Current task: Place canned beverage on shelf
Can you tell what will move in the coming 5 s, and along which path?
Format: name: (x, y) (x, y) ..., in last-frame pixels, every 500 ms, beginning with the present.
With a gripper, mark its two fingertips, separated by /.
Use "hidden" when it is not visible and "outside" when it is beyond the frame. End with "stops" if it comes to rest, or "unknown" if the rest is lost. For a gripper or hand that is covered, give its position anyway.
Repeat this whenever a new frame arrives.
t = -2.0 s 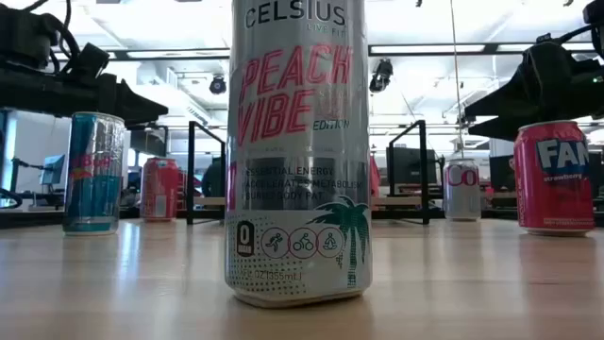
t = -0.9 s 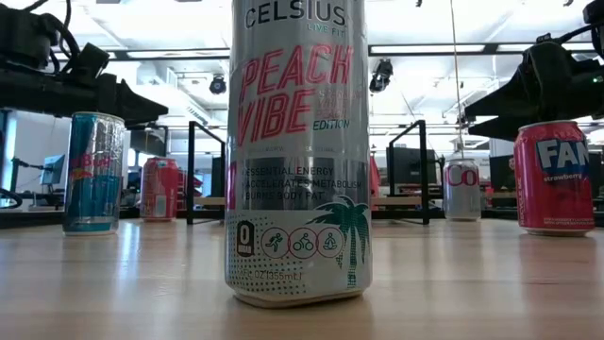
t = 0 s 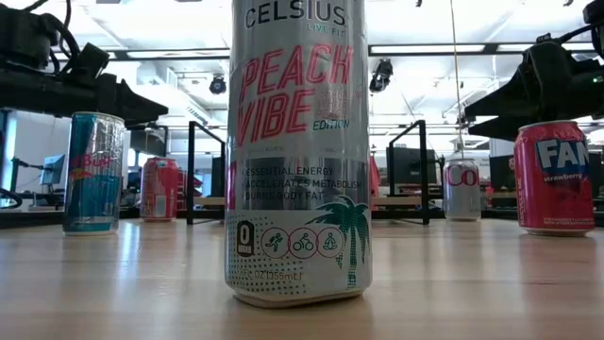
robot's right gripper: (467, 127)/(471, 141) (467, 127)/(471, 141) (467, 127)/(471, 141) (467, 126)/(471, 141) (459, 67)/(460, 92) (463, 45)/(481, 66) (467, 55)/(497, 66) (467, 125)/(496, 123) (445, 132)/(475, 133) (449, 158)/(478, 157) (441, 175)/(468, 175)

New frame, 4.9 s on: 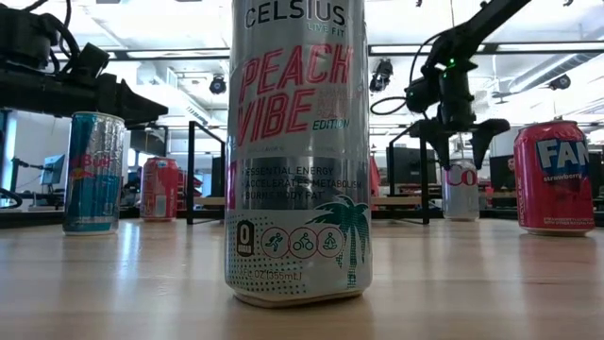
silver Diet Coke can: (462, 190) (448, 190) (448, 190) (447, 190) (450, 184) (460, 169) (469, 128) (466, 108) (422, 122) (383, 123) (374, 138)
robot's right gripper: (444, 174)/(473, 174) (434, 172)/(460, 173) (427, 175)/(458, 176) (429, 180)/(460, 180) (434, 182)/(457, 182) (441, 168)/(466, 170) (452, 110)/(480, 117) (455, 86)/(486, 97) (403, 103)/(434, 116) (361, 104)/(389, 114) (359, 122)/(384, 126)

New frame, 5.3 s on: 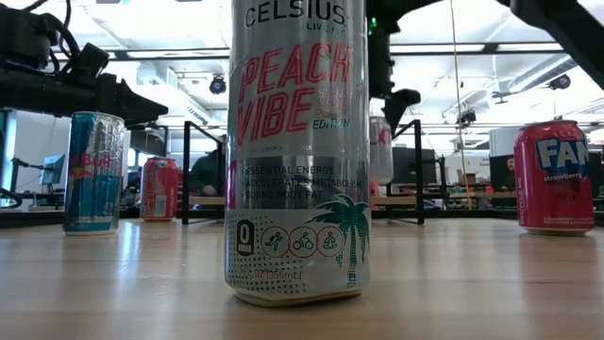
silver Diet Coke can: (373, 150) (362, 158) (362, 160) (360, 163) (358, 167) (357, 170) (357, 171) (357, 170) (363, 164) hidden hidden
robot's right gripper: (360, 140)/(385, 143) (352, 146)/(376, 150) (354, 147)/(376, 150) (351, 160)/(373, 162) (348, 157)/(372, 160) (345, 157)/(370, 160) (342, 156)/(367, 159) (349, 156)/(373, 158) (349, 152)/(377, 154) (345, 154)/(375, 156) (341, 156)/(372, 158)

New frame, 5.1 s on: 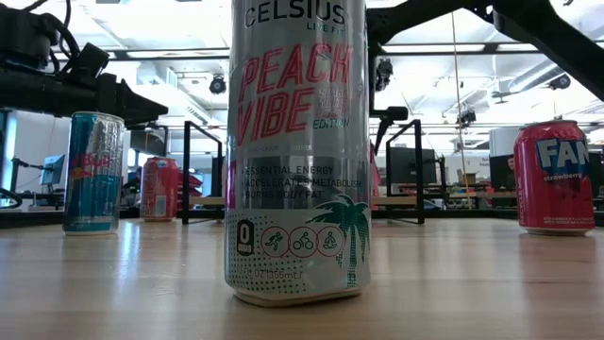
robot's right gripper: (341, 156)/(372, 158) (337, 156)/(372, 158) (333, 147)/(371, 145) (337, 155)/(376, 151) (335, 140)/(378, 139) (388, 87)/(440, 90) (462, 86)/(525, 85) (495, 120)/(562, 120) (507, 147)/(576, 146) (516, 156)/(579, 156) (520, 156)/(568, 157)

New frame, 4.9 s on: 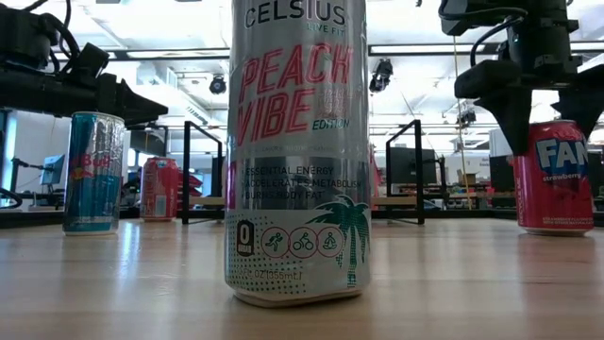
red strawberry Fanta can: (553, 178) (550, 178) (541, 175) (541, 177) (540, 178) (538, 178) (534, 178) (528, 177) (483, 141) (410, 112) hidden
robot's right gripper: (519, 156)/(572, 157) (512, 158)/(574, 156) (504, 156)/(574, 153) (496, 147)/(584, 143) (494, 163)/(577, 163) (487, 183)/(568, 181) (488, 179)/(569, 178) (495, 179)/(554, 179) (450, 136)/(503, 140) (377, 112)/(417, 113) (317, 107)/(350, 113)

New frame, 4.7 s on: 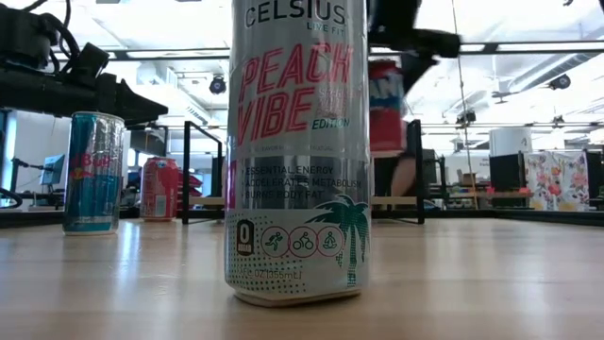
robot's right gripper: (350, 108)/(387, 109) (307, 116)/(338, 123) (300, 135)/(328, 140) (298, 149)/(324, 154) (298, 156)/(323, 160) (296, 158)/(322, 161) (299, 160)/(328, 165) (300, 158)/(334, 159) (300, 145)/(337, 144) (297, 146)/(334, 146) (297, 151)/(333, 152)

